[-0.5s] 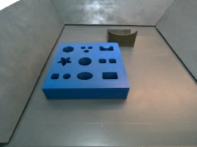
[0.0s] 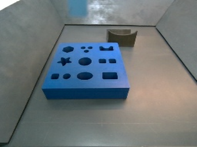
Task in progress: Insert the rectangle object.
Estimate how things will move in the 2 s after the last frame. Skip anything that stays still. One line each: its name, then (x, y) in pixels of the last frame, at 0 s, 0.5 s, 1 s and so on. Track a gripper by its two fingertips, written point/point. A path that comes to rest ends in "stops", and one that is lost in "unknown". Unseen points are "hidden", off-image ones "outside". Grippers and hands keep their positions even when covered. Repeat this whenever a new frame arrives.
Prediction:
light blue rectangular block: (78, 3) (93, 2) (107, 25) (115, 46) (114, 60)
robot gripper: outside outside (95, 23)/(120, 25) (104, 46)/(126, 46) (104, 60)/(124, 60)

